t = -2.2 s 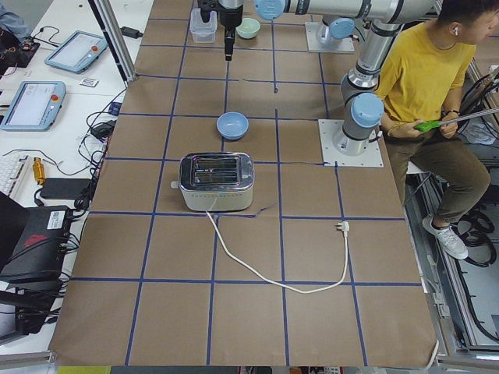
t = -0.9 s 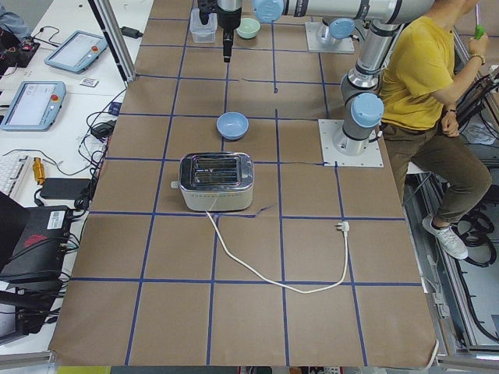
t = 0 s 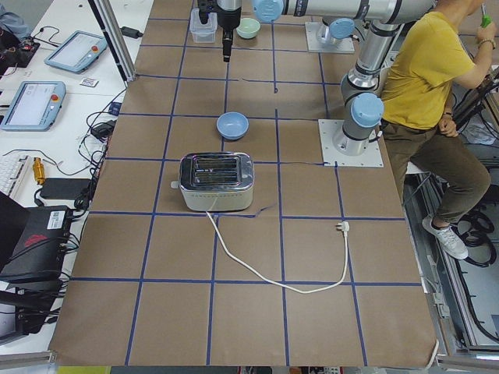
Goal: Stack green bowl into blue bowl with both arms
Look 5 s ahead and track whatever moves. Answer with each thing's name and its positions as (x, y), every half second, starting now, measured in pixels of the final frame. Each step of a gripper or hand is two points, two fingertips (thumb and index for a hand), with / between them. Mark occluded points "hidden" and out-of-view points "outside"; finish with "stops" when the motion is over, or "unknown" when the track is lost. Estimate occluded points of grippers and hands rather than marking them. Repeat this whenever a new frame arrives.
blue bowl: (232, 125) (232, 125) (232, 125) (232, 125) (233, 125) (234, 121) (231, 98) (232, 80) (237, 71) (239, 76) (239, 76)
green-handled reacher stick: (484, 14) hidden hidden hidden (497, 30) hidden hidden hidden hidden (492, 37) (481, 69)
hand on the left: (483, 26)/(494, 24) (487, 31)/(495, 31) (490, 37)/(497, 38) (493, 39)/(497, 42) (496, 22)/(497, 27) (497, 14)/(497, 20) (497, 17)/(497, 24) (497, 23)/(497, 30) (496, 30)/(497, 35) (489, 41)/(496, 40) (467, 67)/(474, 73)
robot's left gripper: (228, 63)/(229, 47) (228, 66)/(229, 50) (229, 101)/(229, 84) (231, 132)/(231, 115) (234, 144)/(234, 128) (235, 138)/(235, 136) (230, 115)/(230, 114) (235, 85)/(235, 84) (241, 81)/(241, 81) (240, 83)/(240, 79) (228, 84)/(227, 69)
robot's right gripper: outside outside (246, 2)/outside (249, 23)/(250, 12) (251, 35)/(250, 24) (252, 41)/(250, 31) (252, 42)/(250, 32) (251, 39)/(251, 38) (248, 36)/(248, 35) (244, 30)/(243, 29) (241, 30)/(241, 30)

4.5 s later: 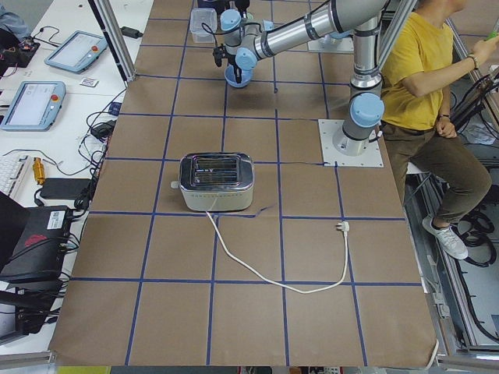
green bowl: (245, 19) (245, 24) (245, 28) (244, 38) (242, 52) (242, 61) (241, 67) (240, 70) (238, 72) stops
green-handled reacher stick: (493, 35) (481, 67) (470, 99) (457, 153) (443, 217) (431, 209) (427, 207) (430, 214) (434, 220) (438, 223) (442, 223)
hand on the left: (490, 40)/(497, 38) (468, 66)/(475, 71) (446, 92)/(453, 104) (435, 116)/(441, 128) (429, 138)/(435, 146) (436, 143)/(432, 154) (440, 145)/(432, 158) (441, 147)/(436, 159) stops
hand on the right: (437, 129)/(443, 136) (438, 131)/(443, 139) (439, 134)/(444, 142) (435, 144)/(437, 152) (428, 157)/(426, 167) (431, 157)/(428, 166) (432, 157)/(429, 166) (430, 158)/(429, 167) stops
robot's left gripper: (241, 83)/(240, 79) (229, 83)/(228, 70) (219, 74)/(221, 59) (224, 65)/(226, 50) stops
robot's right gripper: (244, 30)/(244, 30) (241, 30)/(241, 29) (241, 35)/(241, 34) (237, 47)/(237, 46) (232, 62)/(233, 62) (233, 73)/(234, 73) (231, 76)/(232, 75) (227, 76)/(235, 68) (222, 52)/(232, 41) (221, 24)/(227, 11) (230, 2)/outside

